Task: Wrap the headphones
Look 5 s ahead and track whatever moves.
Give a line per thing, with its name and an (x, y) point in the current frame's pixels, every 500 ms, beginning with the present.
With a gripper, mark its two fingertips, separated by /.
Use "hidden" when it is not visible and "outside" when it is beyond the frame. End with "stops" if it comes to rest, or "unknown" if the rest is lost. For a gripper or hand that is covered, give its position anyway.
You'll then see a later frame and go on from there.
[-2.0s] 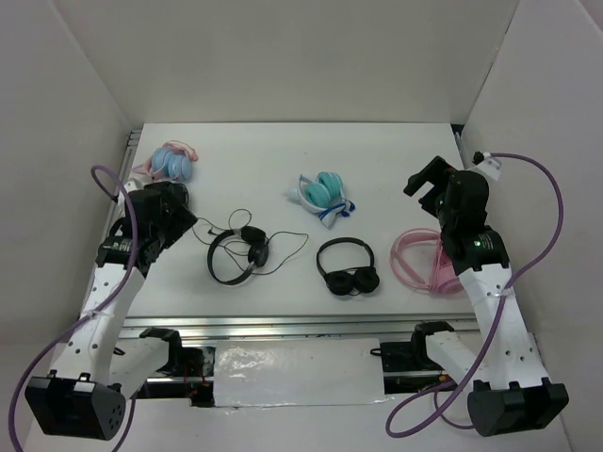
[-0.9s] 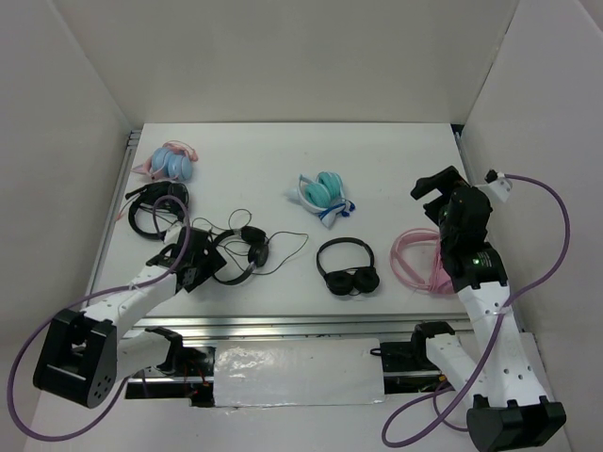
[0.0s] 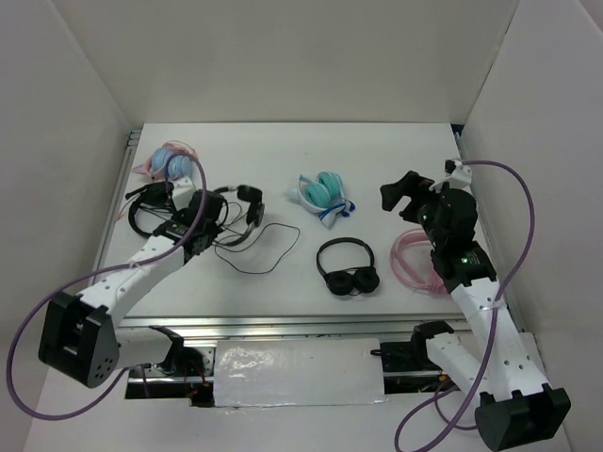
black and silver wired headphones: (237, 216) (249, 124) (258, 67) (263, 61) (256, 100) (261, 157) (265, 165) (268, 142) (285, 210) (294, 243) (298, 253)
robot's left gripper: (205, 228)/(205, 228) (206, 131)/(206, 131) (214, 70)/(214, 70) (218, 61)/(218, 61) (215, 105)/(215, 105) (225, 179)/(225, 179) (230, 180)/(230, 180) (229, 136)/(229, 136) (254, 200)/(254, 200) (275, 217)/(275, 217) (280, 223)/(280, 223)
robot's right gripper: (383, 186)/(411, 194) (331, 213)/(353, 194) (272, 212)/(293, 194) (253, 169)/(256, 168) (291, 218)/(291, 218) (304, 228)/(304, 228) (307, 232)/(307, 232) (304, 236)/(304, 236) (323, 197)/(323, 197) (339, 174)/(339, 174) (318, 169)/(318, 169)

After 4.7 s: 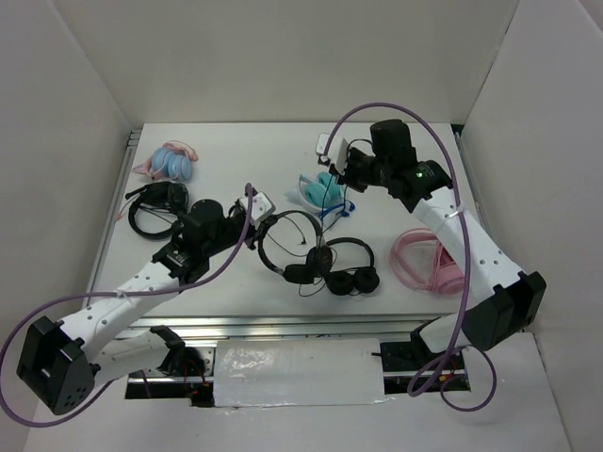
black and silver wired headphones: (295, 250) (300, 255) (303, 252) (300, 240) (301, 212) (302, 163) (298, 146) (276, 132) (266, 125) (259, 113) (242, 79)
robot's left gripper: (277, 219)/(277, 219) (282, 226)/(282, 226) (283, 223)/(283, 223) (277, 208)/(277, 208) (272, 201)/(272, 201) (268, 149)/(268, 149) (253, 126)/(253, 126) (235, 118)/(235, 118) (222, 115)/(222, 115) (212, 115)/(212, 115) (196, 78)/(196, 78)
robot's right gripper: (334, 174)/(334, 174) (309, 159)/(309, 159) (301, 164)/(301, 164) (316, 175)/(316, 175) (310, 174)/(311, 172) (249, 199)/(254, 183) (233, 222)/(236, 207) (262, 200)/(275, 188) (268, 180)/(286, 165) (324, 177)/(349, 173) (337, 210)/(362, 201)

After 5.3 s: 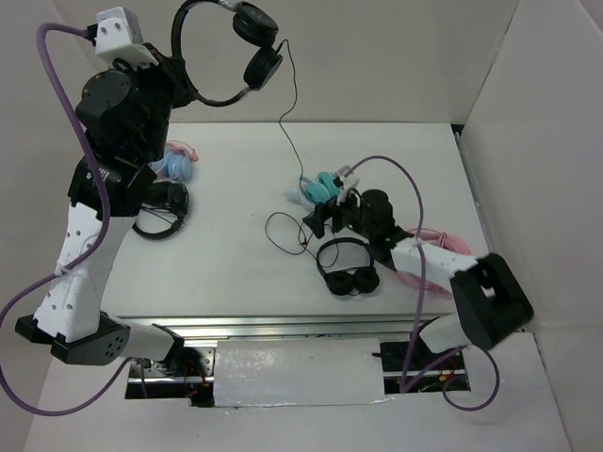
black and silver wired headphones: (230, 52) (207, 47) (225, 113) (272, 194) (290, 253) (293, 277) (298, 286) (298, 277) (299, 267) (291, 224) (250, 136)
robot's left gripper: (180, 57)/(180, 57) (150, 44)/(150, 44) (186, 121)/(186, 121) (245, 182)/(245, 182) (269, 222)/(269, 222) (277, 237)/(277, 237) (288, 249)/(288, 249) (279, 240)/(279, 240) (278, 239)/(278, 239) (258, 180)/(258, 180) (210, 143)/(210, 143)
robot's right gripper: (304, 218)/(326, 202) (280, 189)/(280, 189) (295, 223)/(295, 223) (315, 168)/(315, 168) (348, 127)/(348, 127) (341, 152)/(341, 152) (317, 161)/(317, 161) (356, 152)/(356, 152) (369, 145)/(369, 145) (333, 188)/(333, 188) (294, 230)/(294, 230)

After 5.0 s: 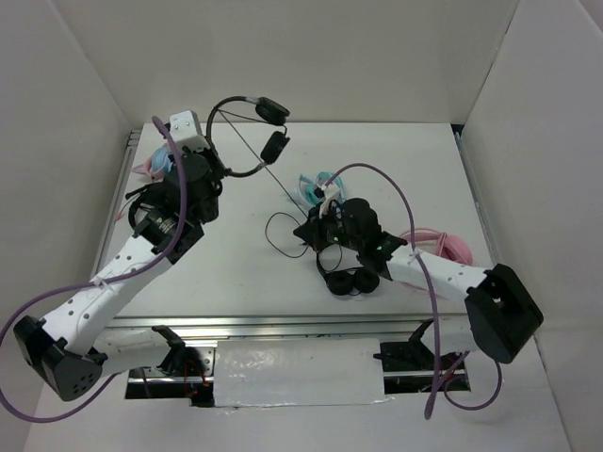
black and silver wired headphones: (250, 136) (252, 157) (281, 218) (291, 253) (289, 256) (288, 196) (269, 137) (244, 106) (256, 194) (273, 243) (290, 262)
robot's left gripper: (210, 143)/(210, 143) (212, 163)/(212, 163) (251, 206)/(251, 206) (270, 227)/(270, 227) (266, 225)/(266, 225) (258, 169)/(258, 169) (238, 93)/(238, 93) (195, 104)/(195, 104) (215, 187)/(215, 187) (258, 233)/(258, 233) (270, 242)/(270, 242)
robot's right gripper: (294, 230)/(294, 230) (297, 219)/(297, 219) (303, 195)/(303, 195) (309, 183)/(311, 181) (307, 183)/(307, 183) (281, 205)/(286, 199) (259, 228)/(259, 228) (292, 253)/(292, 253) (311, 212)/(311, 212) (312, 184)/(312, 184) (301, 191)/(301, 191)

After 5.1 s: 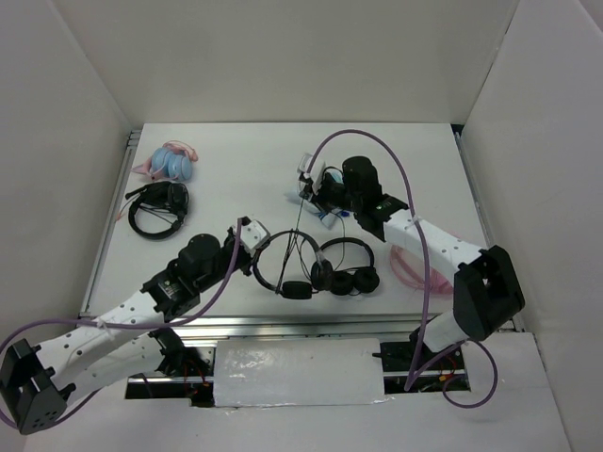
black and silver wired headphones: (294, 266) (303, 206) (300, 150) (292, 125) (282, 122) (279, 120) (282, 112) (277, 104) (262, 97) (226, 90) (227, 126)
robot's left gripper: (269, 241)/(269, 241) (269, 178)/(269, 178) (248, 111)/(248, 111) (239, 100)/(239, 100) (225, 102)/(225, 102) (223, 102)/(223, 102) (226, 95)/(226, 95) (221, 87)/(221, 87) (216, 81)/(216, 81) (169, 71)/(169, 71) (181, 129)/(181, 129)
robot's right gripper: (300, 194)/(300, 194) (274, 219)/(276, 209) (242, 231)/(244, 221) (232, 233)/(239, 220) (272, 182)/(291, 176) (302, 198)/(326, 194) (259, 240)/(277, 223) (243, 221)/(243, 221) (284, 272)/(284, 272) (294, 267)/(294, 267) (323, 241)/(323, 241)

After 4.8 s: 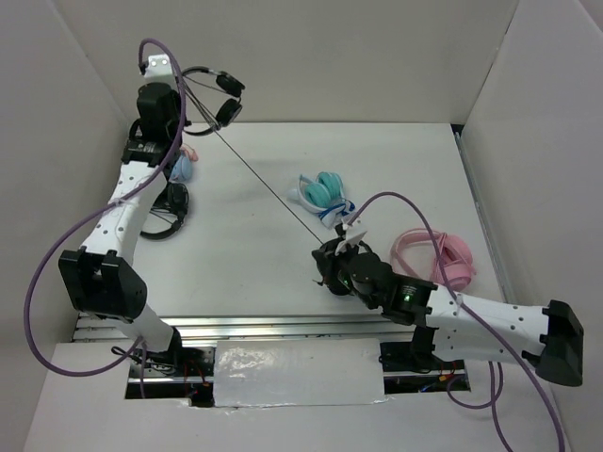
black and silver wired headphones: (210, 100) (263, 181) (300, 237) (313, 269) (309, 257) (295, 173) (284, 147) (275, 159) (277, 216) (268, 242) (274, 254)
robot's left gripper: (170, 105)/(170, 105) (229, 174)/(229, 174) (276, 227)/(276, 227) (287, 248)/(287, 248) (276, 237)/(276, 237) (254, 171)/(254, 171) (242, 148)/(242, 148) (227, 150)/(227, 150) (242, 219)/(242, 219) (235, 241)/(235, 241) (245, 249)/(245, 249)
robot's right gripper: (313, 251)/(313, 251) (329, 195)/(329, 195) (323, 149)/(323, 149) (323, 147)/(323, 147) (305, 189)/(305, 189) (282, 226)/(282, 226) (280, 220)/(280, 220) (284, 221)/(284, 221) (294, 254)/(294, 254) (273, 257)/(273, 257) (264, 250)/(264, 249)

